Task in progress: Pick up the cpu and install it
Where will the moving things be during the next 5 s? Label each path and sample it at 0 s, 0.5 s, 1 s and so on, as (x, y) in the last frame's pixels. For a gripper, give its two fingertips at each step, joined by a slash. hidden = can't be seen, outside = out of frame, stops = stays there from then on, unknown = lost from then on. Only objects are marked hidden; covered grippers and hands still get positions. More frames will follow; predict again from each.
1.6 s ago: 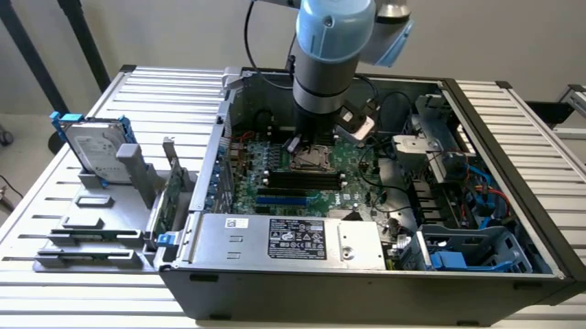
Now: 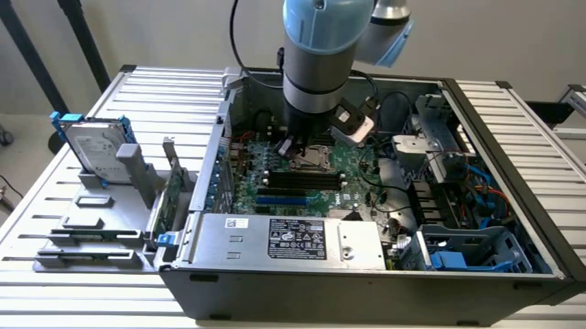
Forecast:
gripper: (302, 155)/(302, 154) (299, 155)/(299, 155) (296, 156)/(296, 156) (295, 157)/(296, 157) (293, 158)/(294, 158) (292, 160)/(292, 160) (290, 162)/(290, 162) stops

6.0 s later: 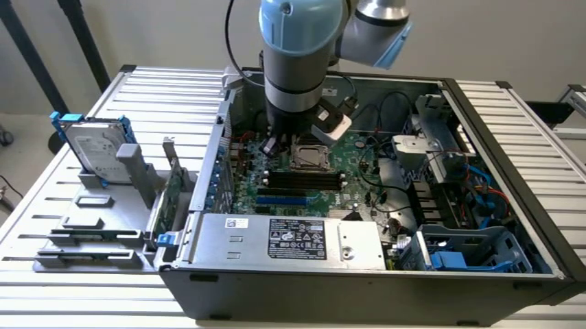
gripper: (289, 153)/(289, 153) (291, 152)/(291, 152) (292, 154)/(293, 153) (293, 155)/(294, 154) (293, 157)/(294, 157) (293, 160)/(294, 160) (290, 164)/(290, 163) (289, 165)/(289, 164) stops

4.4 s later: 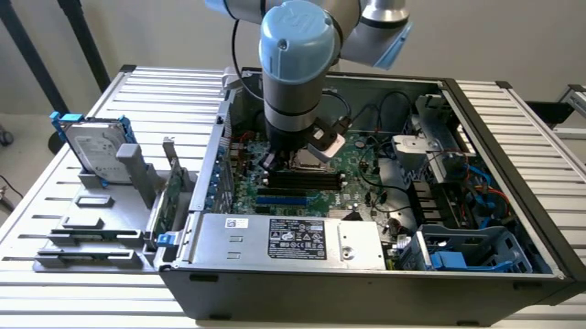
gripper: (288, 168)/(288, 167) (287, 169)/(288, 168) (287, 169)/(287, 169) (287, 169)/(287, 169) (287, 171)/(287, 171) (287, 169)/(287, 169) (287, 163)/(288, 163) (287, 157)/(287, 157) (286, 152)/(287, 152) (285, 149)/(285, 149) (284, 147)/(284, 147)

